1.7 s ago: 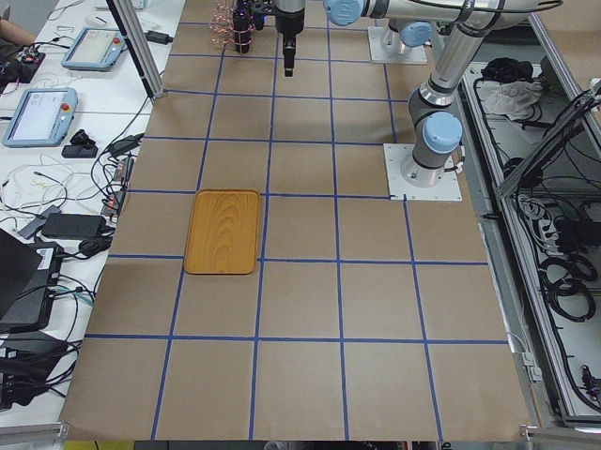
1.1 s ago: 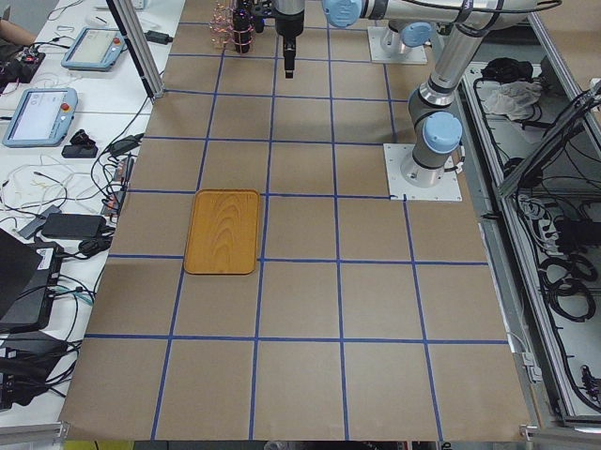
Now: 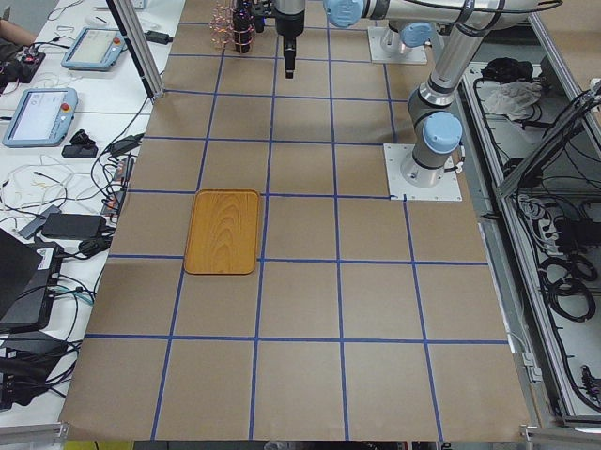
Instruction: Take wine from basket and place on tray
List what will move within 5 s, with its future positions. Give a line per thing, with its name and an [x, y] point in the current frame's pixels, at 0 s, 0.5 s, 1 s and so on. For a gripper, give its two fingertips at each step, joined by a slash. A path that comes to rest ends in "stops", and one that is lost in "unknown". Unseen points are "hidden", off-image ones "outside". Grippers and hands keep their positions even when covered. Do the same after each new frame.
robot's left gripper: [290, 78]/[290, 59] [290, 78]/[290, 59] [290, 79]/[290, 59] [290, 79]/[290, 60] [290, 79]/[290, 60] [290, 80]/[290, 60] [290, 80]/[290, 60] [290, 80]/[290, 60] [289, 80]/[289, 60] [286, 82]/[286, 62] [282, 98]/[277, 77]
robot's right gripper: outside outside outside outside outside outside outside outside outside outside [289, 21]/[291, 15]

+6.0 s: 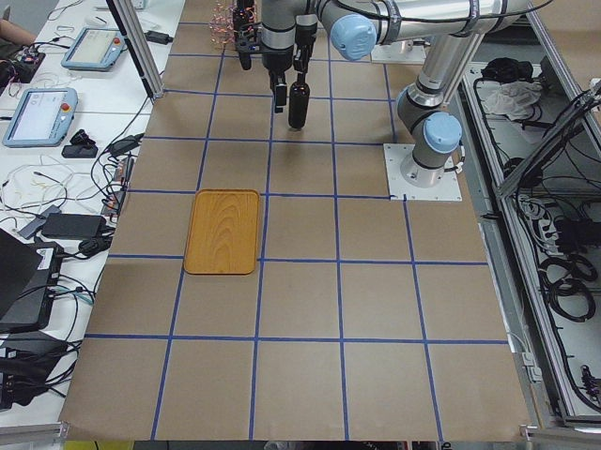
dark wine bottle: [299, 103] [301, 109] [302, 113] [302, 114] [302, 115] [302, 115] [302, 115] [302, 115] [302, 115] [299, 113] [295, 111]
robot's left gripper: [279, 112]/[274, 91] [279, 113]/[274, 91] [279, 113]/[275, 91] [279, 113]/[275, 91] [279, 103]/[276, 80] [285, 85]/[286, 64] [297, 84]/[299, 65] [304, 94]/[306, 77] [306, 98]/[308, 82] [307, 96]/[308, 89] [303, 92]/[304, 86]
robot's right gripper: [302, 78]/[305, 73] [306, 86]/[309, 81] [306, 87]/[310, 81] [304, 81]/[314, 68] [301, 39]/[310, 27] outside outside outside outside outside outside

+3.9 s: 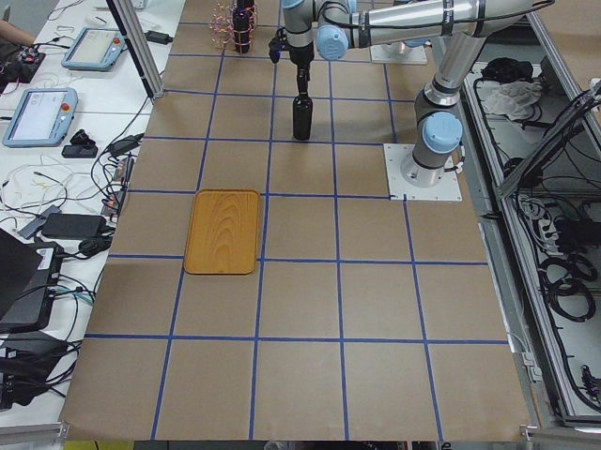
dark wine bottle: [302, 115] [299, 113] [296, 111] [278, 125] [255, 144] [235, 164] [228, 186] [222, 209] [218, 214] stops
robot's left gripper: [306, 98]/[307, 82] [307, 97]/[308, 88] [305, 93]/[305, 87] [284, 85]/[285, 78] [255, 109]/[257, 102] [237, 146]/[239, 138] [227, 175]/[229, 167] [223, 193]/[226, 184] [221, 199]/[223, 190] [221, 194]/[224, 179] [233, 152]/[238, 128]

